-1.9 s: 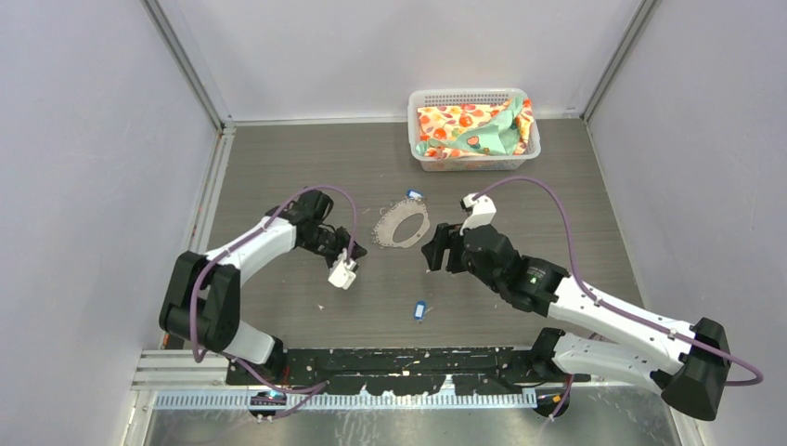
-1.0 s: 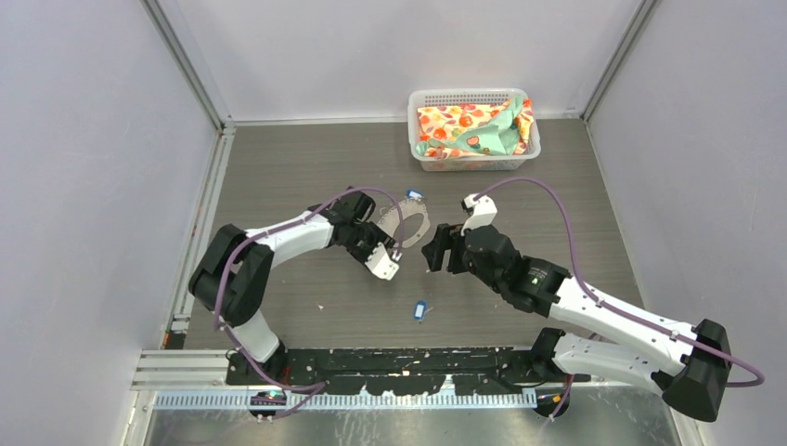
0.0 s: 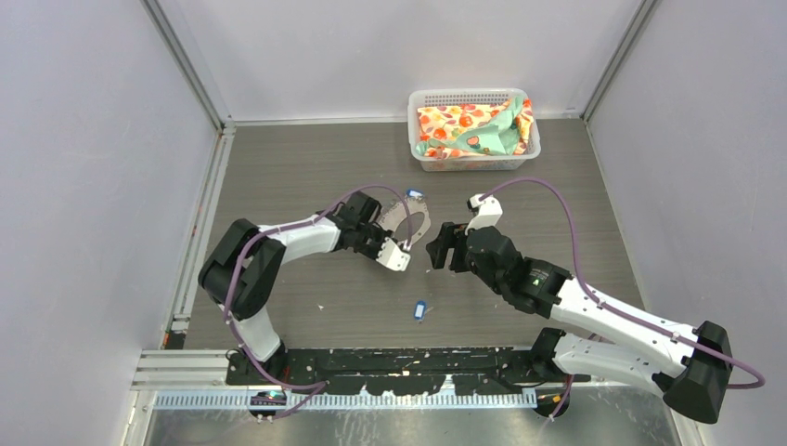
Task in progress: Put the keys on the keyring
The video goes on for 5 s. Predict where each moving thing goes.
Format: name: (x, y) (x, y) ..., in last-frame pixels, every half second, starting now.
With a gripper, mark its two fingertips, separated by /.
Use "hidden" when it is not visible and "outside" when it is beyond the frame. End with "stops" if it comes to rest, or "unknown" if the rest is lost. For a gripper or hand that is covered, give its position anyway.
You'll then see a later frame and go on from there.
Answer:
large metal keyring plate with small rings: (405, 222) (408, 210) (385, 232) (370, 251) (366, 266) (378, 273) (383, 276) (376, 276) (383, 278) (388, 269) (391, 269)
key with blue tag: (414, 193) (410, 186) hidden hidden (384, 278) (400, 280) (406, 301) (380, 302) (391, 313) (382, 290) (386, 291)
robot's left gripper: (383, 244)/(383, 246) (385, 230)/(385, 231) (368, 217)/(368, 218) (342, 247)/(342, 248) (351, 257)/(351, 258) (367, 250)/(367, 251) (368, 249)/(369, 250) (369, 248)/(369, 248) (372, 245)/(372, 246) (363, 243)/(367, 261) (371, 243)/(377, 267)
robot's right gripper: (430, 246)/(456, 244) (432, 245)/(459, 242) (424, 236)/(448, 218) (377, 249)/(389, 222) (390, 252)/(393, 226) (371, 261)/(371, 242) (372, 254)/(371, 244) (373, 251)/(373, 247) (374, 247)/(374, 247) (387, 250)/(387, 250) (386, 248)/(386, 248)

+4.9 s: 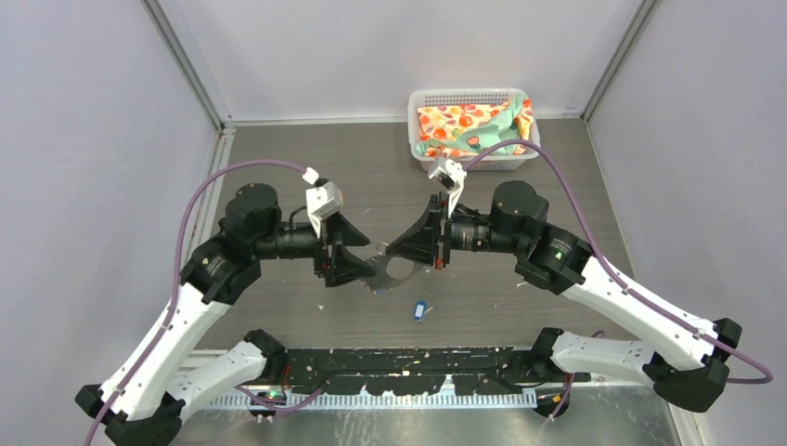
large metal keyring plate with small rings: (391, 270) (388, 264) (380, 260) (380, 264) (387, 273) (392, 290) (383, 287) (371, 289) (379, 282) (373, 269) (352, 252)
key with blue tag: (385, 291) (396, 293) (381, 293) (378, 298) (396, 310) (402, 328) (386, 283) (370, 293) (381, 294) (370, 287) (343, 279)
robot's left gripper: (369, 243)/(376, 269) (373, 253)/(373, 254) (373, 256)/(375, 264) (365, 243)/(367, 252) (375, 245)/(378, 263) (376, 255)/(376, 274) (377, 262)/(376, 271) (375, 266)/(375, 267) (375, 266)/(375, 267) (370, 236)/(370, 237) (345, 219)/(346, 219)
robot's right gripper: (387, 249)/(387, 249) (382, 244)/(382, 244) (380, 239)/(380, 239) (393, 252)/(393, 252) (388, 258)/(388, 258) (386, 263)/(386, 263) (379, 267)/(379, 267) (385, 264)/(385, 264) (388, 273)/(391, 259) (395, 256)/(412, 229) (380, 263)/(399, 234)

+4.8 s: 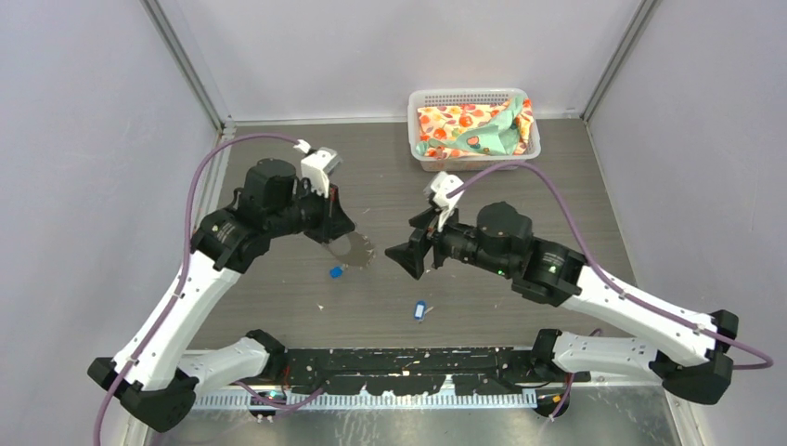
large metal keyring plate with small rings: (350, 249) (354, 260) (355, 264) (355, 260) (359, 262) (358, 270) (355, 275) (353, 272) (348, 272) (341, 272) (339, 274)
key with blue tag: (336, 272) (356, 292) (369, 299) (367, 284) (375, 283) (362, 285) (355, 287) hidden hidden hidden hidden
robot's left gripper: (352, 224)/(353, 225) (353, 235)/(354, 235) (358, 241)/(358, 241) (357, 243)/(358, 243) (358, 244)/(358, 244) (358, 249)/(359, 249) (352, 253)/(353, 253) (347, 252)/(348, 251) stops
robot's right gripper: (387, 250)/(408, 222) (375, 268)/(392, 235) (365, 276)/(376, 243) (369, 259)/(370, 256) (373, 259)/(375, 256) (367, 267)/(372, 253) (371, 266)/(382, 241) (354, 266)/(366, 242) (345, 268)/(355, 247) (343, 261)/(351, 246) (345, 258)/(350, 249)

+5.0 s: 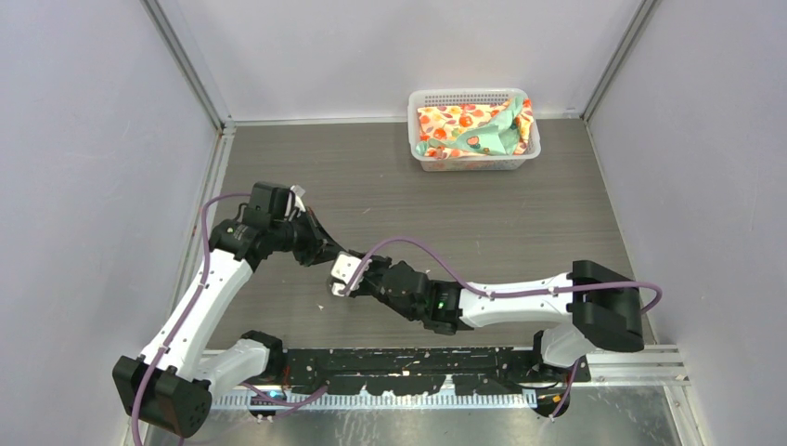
large metal keyring plate with small rings: (339, 274) (349, 261) (351, 277) (351, 290) (351, 300) (352, 303) (353, 303) (356, 295) (358, 285) (351, 300) (345, 320)
key with blue tag: hidden hidden hidden hidden (355, 308) (353, 312) (357, 311) (365, 308) (370, 292) (358, 315) (346, 355)
robot's left gripper: (345, 254)/(345, 253) (343, 253)/(344, 253) (341, 259)/(357, 244) (346, 247)/(350, 257) (348, 260)/(348, 273) (347, 266)/(347, 281) (351, 270)/(350, 274) (350, 273)/(350, 274) (349, 269)/(349, 270) (347, 283)/(347, 284) (344, 294)/(344, 294)
robot's right gripper: (345, 258)/(349, 250) (347, 252)/(347, 252) (354, 259)/(354, 259) (357, 266)/(357, 266) (351, 271)/(351, 271) (354, 274)/(354, 274) (352, 273)/(352, 273) (351, 274)/(352, 273) (388, 264)/(398, 242) (410, 270)/(423, 253) (413, 271)/(428, 254)

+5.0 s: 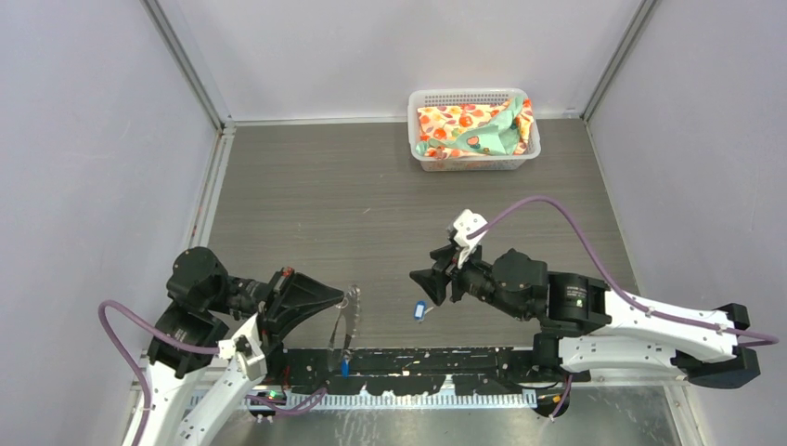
key with blue tag: (344, 366) (353, 360) (360, 357) (356, 364) (357, 319) (360, 341) (363, 364) (363, 359) (362, 355) stops
robot's right gripper: (411, 273)/(429, 254) (423, 307)/(444, 294) (412, 322)/(424, 313) (416, 322)/(422, 317) (423, 307)/(423, 307) (414, 262)/(414, 262) (384, 278)/(384, 278) (368, 293)/(368, 293) (357, 298)/(357, 298) (353, 301)/(353, 301) (352, 306)/(352, 306)

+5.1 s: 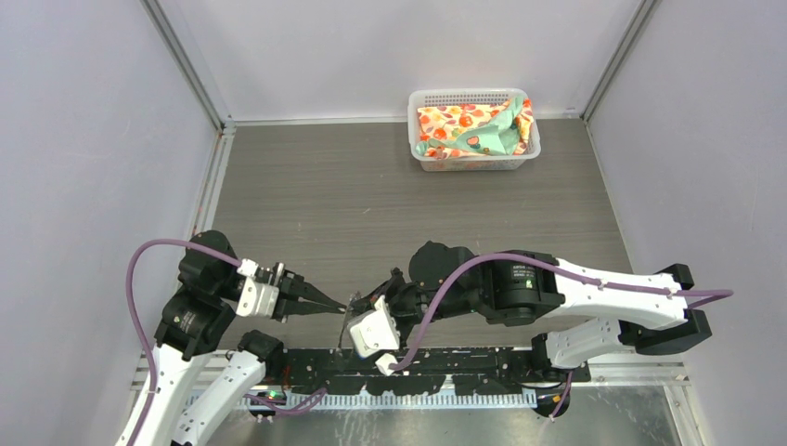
robot's right gripper: (352, 307)/(352, 307) (350, 308)/(350, 308) (348, 307)/(348, 307) (346, 306)/(346, 306) (344, 305)/(344, 305) (343, 299)/(343, 299) (342, 296)/(342, 296) (339, 300)/(337, 295) (333, 298)/(329, 283) (329, 297)/(325, 279) (331, 295)/(328, 268)

